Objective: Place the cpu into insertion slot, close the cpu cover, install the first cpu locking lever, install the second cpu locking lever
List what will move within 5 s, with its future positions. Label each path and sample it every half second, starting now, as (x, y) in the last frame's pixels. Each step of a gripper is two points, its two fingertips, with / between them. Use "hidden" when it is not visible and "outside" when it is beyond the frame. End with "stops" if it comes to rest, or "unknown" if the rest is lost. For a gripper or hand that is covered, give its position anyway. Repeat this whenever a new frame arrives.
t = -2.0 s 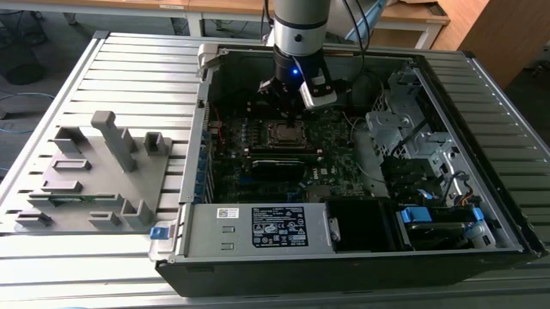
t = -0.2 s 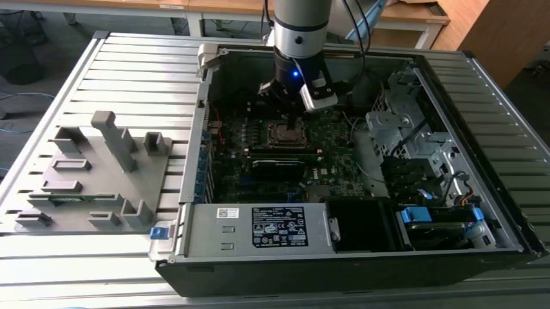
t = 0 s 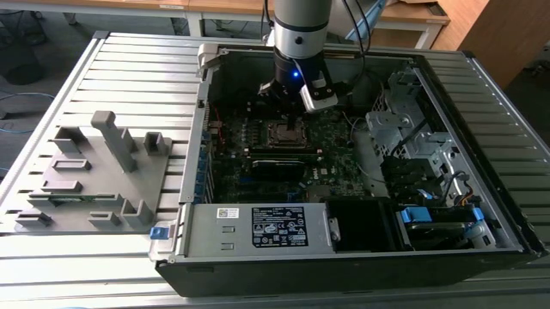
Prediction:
gripper: (294, 128)/(294, 127) (294, 129)/(294, 129) (295, 131)/(294, 131) (295, 132)/(294, 132) (295, 132)/(294, 132) (295, 132)/(295, 132) (295, 134)/(295, 134) (294, 135)/(293, 135) (289, 135)/(288, 135) (285, 137)/(285, 137) (284, 139)/(284, 139)

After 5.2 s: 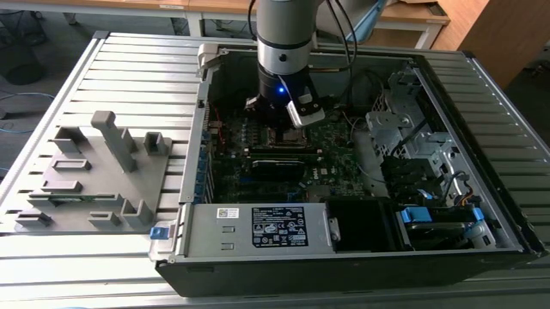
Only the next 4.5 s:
gripper: (283, 140)/(283, 140) (281, 141)/(281, 140) (281, 142)/(280, 142) (280, 143)/(280, 143) (280, 143)/(280, 143) (280, 145)/(280, 145) (280, 145)/(280, 145) (279, 145)/(278, 145) stops

